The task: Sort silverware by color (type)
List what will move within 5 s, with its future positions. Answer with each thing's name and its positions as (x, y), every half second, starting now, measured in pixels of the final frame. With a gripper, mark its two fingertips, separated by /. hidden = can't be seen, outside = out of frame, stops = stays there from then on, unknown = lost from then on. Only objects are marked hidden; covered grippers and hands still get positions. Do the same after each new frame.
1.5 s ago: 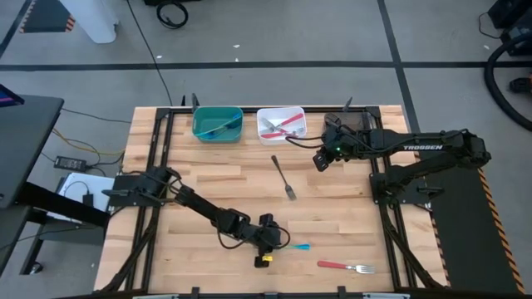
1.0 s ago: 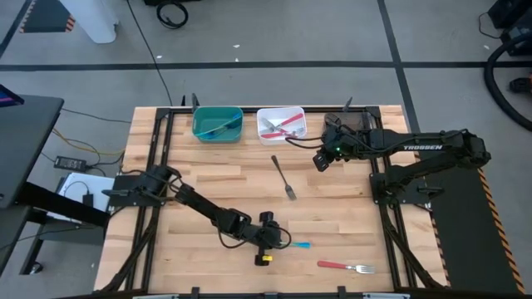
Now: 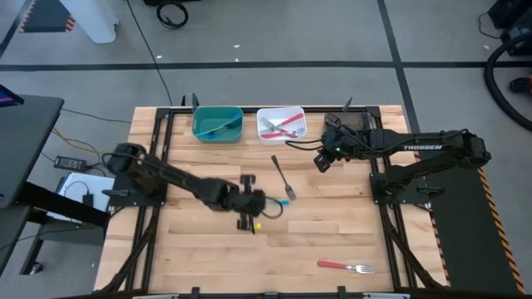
blue plastic utensil: (263, 204) (244, 168) (225, 133) (221, 126) stops
robot's left gripper: (261, 203)/(261, 203) (235, 157)/(235, 157) (217, 124)/(217, 124) (219, 123)/(219, 123) (216, 119)/(218, 123) (224, 135)/(226, 139) (245, 181)/(244, 187) (242, 216)/(241, 223) (239, 225)/(239, 232) (241, 222)/(240, 230) (241, 220)/(240, 227)
robot's right gripper: (317, 152)/(322, 148) (320, 162)/(324, 158) (317, 167)/(321, 163) (316, 172)/(319, 168) (312, 173)/(316, 170) (318, 208)/(321, 204) (319, 231)/(321, 225) (325, 264)/(327, 258) (351, 275)/(353, 269) (352, 270)/(353, 264) (351, 276)/(351, 271)

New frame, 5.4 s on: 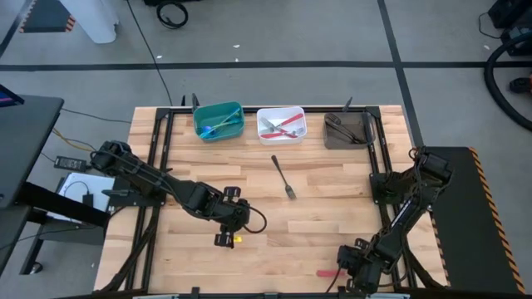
red-handled fork: (345, 272) (338, 263) (330, 254) (329, 251) (329, 251) (328, 251) (328, 251) (328, 251) (328, 251) (328, 247) (328, 235)
robot's right gripper: (349, 272)/(350, 271) (343, 266)/(343, 266) (333, 241)/(334, 240) (337, 218)/(337, 217) (340, 222)/(340, 222) (340, 224)/(340, 224) (338, 228)/(340, 225) (329, 255)/(332, 249) (333, 258)/(336, 252) (331, 246)/(335, 242) (331, 234)/(333, 232)

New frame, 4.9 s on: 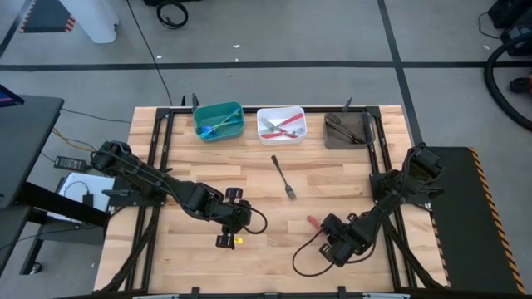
red-handled fork: (328, 237) (327, 229) (310, 182) (293, 136) (285, 127) (279, 127) stops
robot's left gripper: (245, 219)/(243, 226) (245, 217)/(244, 224) (241, 191)/(240, 198) (242, 178)/(241, 185) (245, 178)/(244, 185) (247, 172)/(245, 178) (259, 154)/(257, 160) (272, 167)/(269, 172) (285, 170)/(282, 175) (287, 172)/(283, 177) (289, 174)/(286, 178)
robot's right gripper: (331, 236)/(333, 233) (331, 229)/(332, 229) (323, 197)/(323, 197) (293, 140)/(294, 139) (285, 119)/(285, 118) (282, 118)/(284, 114) (288, 116)/(291, 111) (301, 136)/(304, 132) (295, 144)/(299, 139) stops

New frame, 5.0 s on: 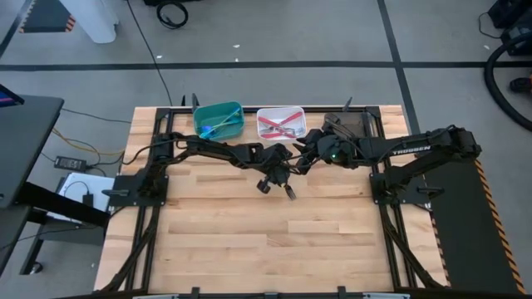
black fork: (284, 178) (285, 178) (285, 177) (285, 177) (285, 175) (287, 174) (289, 172) (289, 169) (288, 165) hidden hidden
robot's left gripper: (289, 174)/(286, 178) (286, 177)/(283, 181) (283, 176)/(281, 179) (280, 180)/(279, 181) (284, 176)/(282, 179) (288, 169)/(286, 173) (285, 168)/(283, 171) (286, 170)/(286, 171) (285, 168)/(285, 168) (293, 169)/(293, 170) (304, 170)/(303, 174)
robot's right gripper: (293, 145)/(296, 140) (293, 145)/(296, 141) (293, 145)/(296, 140) (293, 146)/(296, 141) (293, 146)/(296, 142) (292, 147)/(295, 143) (292, 147)/(295, 143) (292, 148)/(295, 143) (292, 150)/(295, 145) (295, 154)/(298, 150) (297, 155)/(300, 150)

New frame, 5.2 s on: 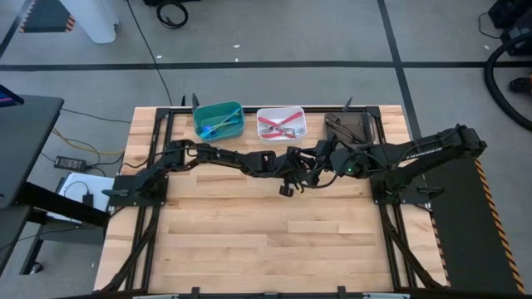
robot's left gripper: (305, 172)/(304, 176) (307, 172)/(306, 176) (305, 175)/(305, 179) (307, 167)/(307, 171) (298, 162)/(297, 166) (278, 154)/(277, 157) (271, 171)/(269, 174) stops
robot's right gripper: (297, 155)/(300, 150) (297, 155)/(300, 150) (297, 155)/(300, 150) (297, 155)/(300, 150) (297, 156)/(300, 151) (297, 158)/(300, 153) (304, 165)/(308, 161) (302, 173)/(306, 170) (302, 175)/(306, 174) (305, 164)/(308, 163) (301, 165)/(304, 165)

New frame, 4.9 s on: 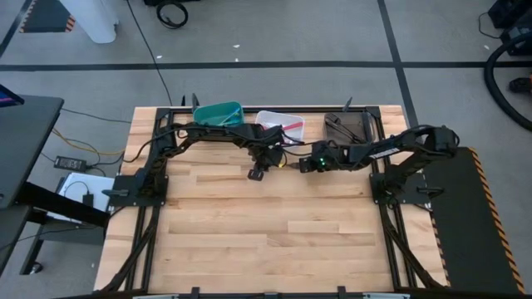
black fork: (281, 164) (281, 164) (281, 164) (291, 164) (308, 152) (324, 138) (341, 133) (347, 132) (349, 136) stops
robot's left gripper: (270, 168)/(269, 172) (272, 167)/(271, 171) (268, 163)/(267, 167) (267, 159)/(266, 163) (267, 160)/(266, 164) (268, 160)/(267, 164) (273, 161)/(272, 164) (273, 142)/(273, 146) (271, 141)/(271, 145) (273, 152)/(272, 156) (272, 153)/(271, 157)
robot's right gripper: (303, 164)/(306, 164) (299, 164)/(301, 164) (297, 164)/(297, 164) (311, 164)/(311, 164) (329, 156)/(329, 156) (350, 143)/(350, 143) (366, 137)/(366, 137) (374, 138)/(375, 138) (374, 141)/(375, 141) (370, 140)/(371, 140) (368, 135)/(371, 135)

